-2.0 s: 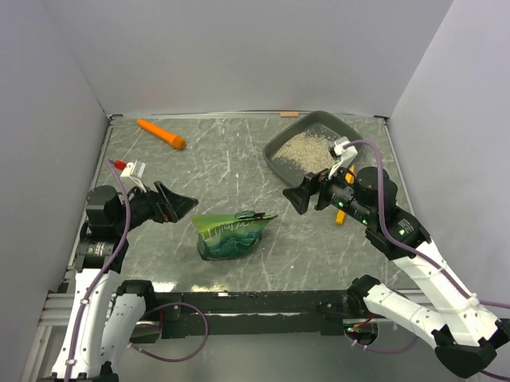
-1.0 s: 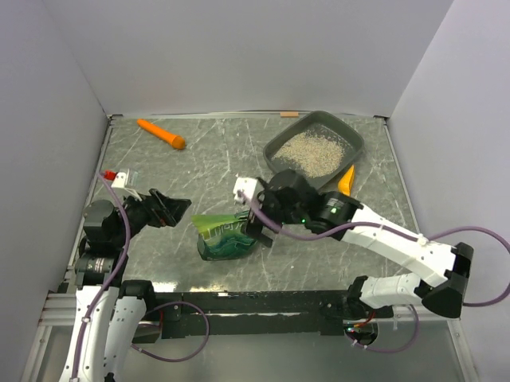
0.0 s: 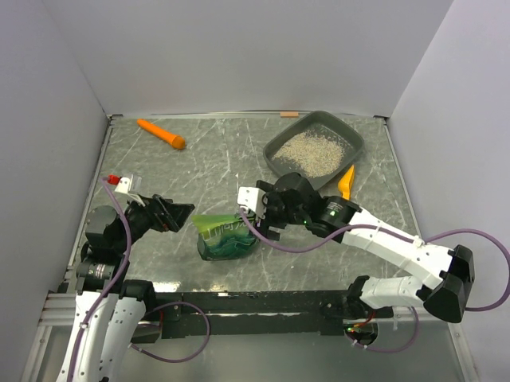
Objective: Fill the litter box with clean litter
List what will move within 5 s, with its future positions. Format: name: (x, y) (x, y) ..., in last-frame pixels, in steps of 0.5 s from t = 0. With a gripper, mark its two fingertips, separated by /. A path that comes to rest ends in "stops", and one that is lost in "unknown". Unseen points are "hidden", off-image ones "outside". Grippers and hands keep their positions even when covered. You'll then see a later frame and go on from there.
black bag clip: (254, 216) hidden hidden hidden (320, 237) (321, 245) stops
robot's left gripper: (172, 201)/(192, 205) (173, 201)/(193, 206) (174, 202)/(194, 206) (173, 201)/(193, 205) (173, 201)/(194, 205) (175, 202)/(195, 205) (181, 210)/(200, 206) (192, 220)/(207, 210) (194, 224)/(208, 212) (198, 217)/(211, 205) (206, 203)/(212, 197)
robot's right gripper: (256, 228)/(261, 199) (255, 222)/(256, 213) (265, 207)/(266, 205) (301, 197)/(303, 195) (319, 231)/(322, 231) (313, 236)/(332, 243) (316, 204)/(337, 210) (312, 208)/(333, 212) (309, 211)/(331, 214) stops

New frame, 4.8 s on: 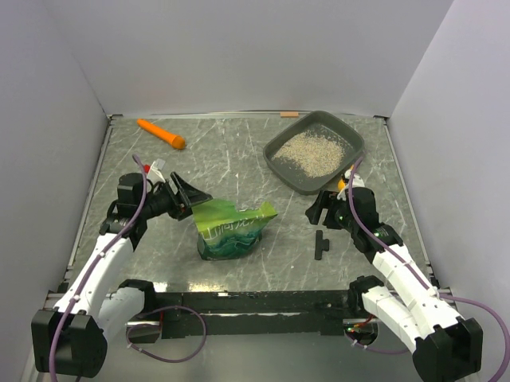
green litter bag: (232, 230) (231, 229) (231, 228) (230, 227) (230, 228) (229, 221) (227, 212) (225, 205) stops
robot's left gripper: (203, 206)/(211, 197) (212, 202)/(213, 201) (212, 194)/(212, 194) (213, 209)/(213, 209) (213, 213)/(213, 213) (201, 190)/(207, 198) (161, 182)/(174, 184) (162, 192)/(175, 193) stops
robot's right gripper: (307, 211)/(328, 214) (305, 211)/(325, 214) (287, 196)/(304, 188) (253, 200)/(253, 173) (234, 232)/(224, 207) (213, 212)/(213, 212) (213, 187)/(213, 187) (207, 186)/(207, 186) (209, 178)/(222, 158) (250, 175)/(250, 175) (238, 194)/(238, 194)

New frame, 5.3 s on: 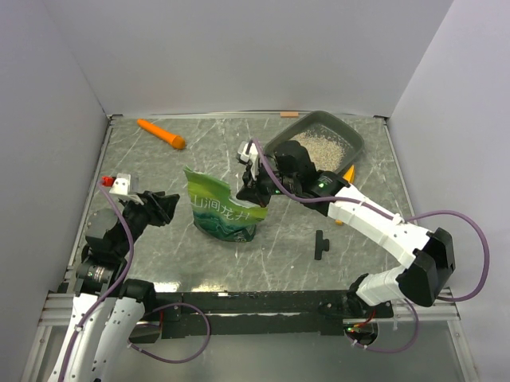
robot's left gripper: (164, 193)/(177, 195) (164, 194)/(178, 196) (164, 194)/(178, 196) (164, 194)/(178, 196) (164, 194)/(178, 196) (164, 194)/(178, 196) (162, 194)/(180, 196) (166, 195)/(186, 199) stops
robot's right gripper: (237, 196)/(237, 196) (236, 198)/(236, 198) (236, 202)/(236, 202) (235, 215)/(235, 215) (231, 222)/(242, 199) (236, 213)/(250, 190) (285, 169)/(314, 160) (336, 191)/(362, 201) (340, 202)/(361, 215) (342, 202)/(350, 207) (347, 204)/(352, 206)

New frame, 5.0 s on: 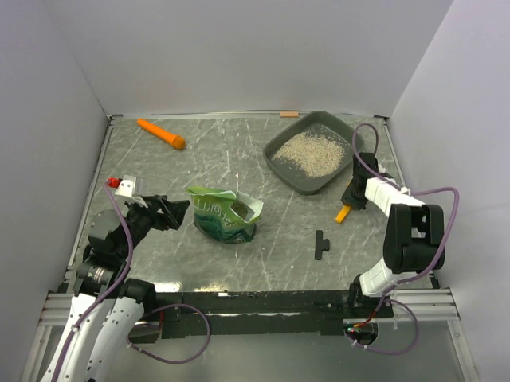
yellow-orange plastic scoop: (355, 195) (326, 145) (280, 164) (243, 192) (231, 193) (229, 193) (227, 192) (232, 196) (235, 202) stops
robot's left gripper: (167, 197)/(188, 201) (148, 184)/(171, 185) (167, 174)/(186, 174) (186, 180)/(199, 179) (190, 189)/(200, 188) (195, 191)/(196, 191) (194, 189)/(195, 189) (200, 191)/(200, 191) stops
robot's right gripper: (347, 204)/(352, 206) (326, 171)/(333, 171) (295, 180)/(300, 176) (265, 195)/(268, 191) (249, 192)/(251, 189) (248, 191)/(251, 186) (251, 202)/(269, 173) (259, 196)/(277, 170) (268, 186)/(274, 173) (273, 202)/(271, 190) (269, 204)/(267, 193)

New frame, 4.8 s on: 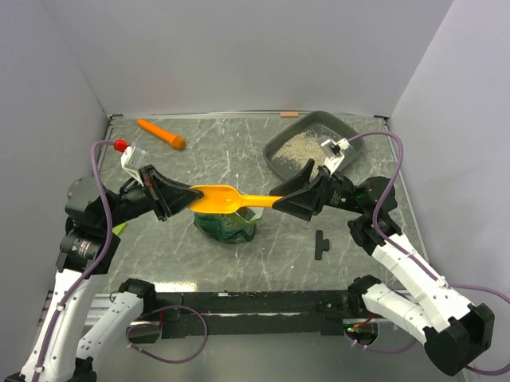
green litter bag: (226, 215) (226, 215) (226, 215) (226, 215) (226, 216) (228, 217) (228, 219) (229, 221) (229, 221) (229, 222) (228, 225)
yellow-orange plastic scoop: (236, 200) (237, 200) (236, 200) (250, 191) (271, 187) (270, 195) (279, 200) (280, 205) (280, 208) (266, 214) (258, 215)
robot's left gripper: (203, 191)/(203, 192) (203, 191)/(203, 191) (202, 190)/(203, 191) (186, 174)/(202, 190) (208, 187)/(221, 211) (205, 182)/(218, 206) (211, 196)/(211, 196) (211, 201)/(211, 201) (214, 200)/(214, 200) (215, 201)/(215, 201) (217, 211)/(217, 211)
robot's right gripper: (273, 203)/(270, 191) (265, 204)/(263, 194) (262, 199)/(261, 196) (276, 196)/(278, 192) (292, 193)/(295, 190) (289, 201)/(293, 198) (293, 203)/(297, 201) (291, 207)/(296, 205) (295, 209)/(300, 207) (282, 212)/(286, 210) (263, 212)/(269, 210)

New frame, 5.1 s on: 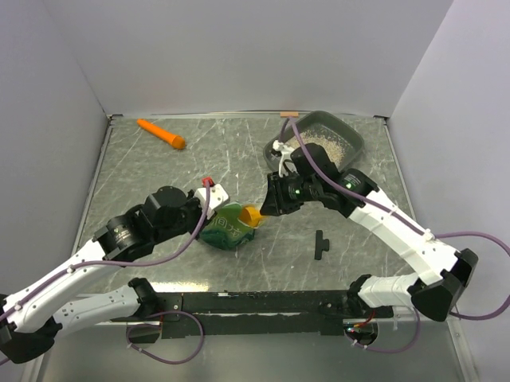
yellow-orange plastic scoop: (257, 214) (253, 215) (249, 216) (245, 219) (245, 222) (252, 222) (260, 222) (271, 222) (276, 225) (279, 228) (280, 230)
robot's left gripper: (217, 213)/(217, 213) (221, 211)/(221, 211) (219, 212)/(219, 212) (220, 213)/(220, 213) (222, 214)/(222, 214) (224, 216)/(224, 216) (226, 218)/(226, 218) (227, 219)/(227, 219) (229, 220)/(229, 220) stops
robot's right gripper: (263, 211)/(268, 209) (258, 206)/(263, 205) (246, 210)/(251, 210) (238, 218)/(242, 219) (238, 218)/(241, 219) (251, 218)/(254, 220) (267, 219)/(269, 220) (279, 219)/(280, 221) (285, 224)/(286, 226) (288, 230)/(288, 232) (291, 231)/(291, 234)

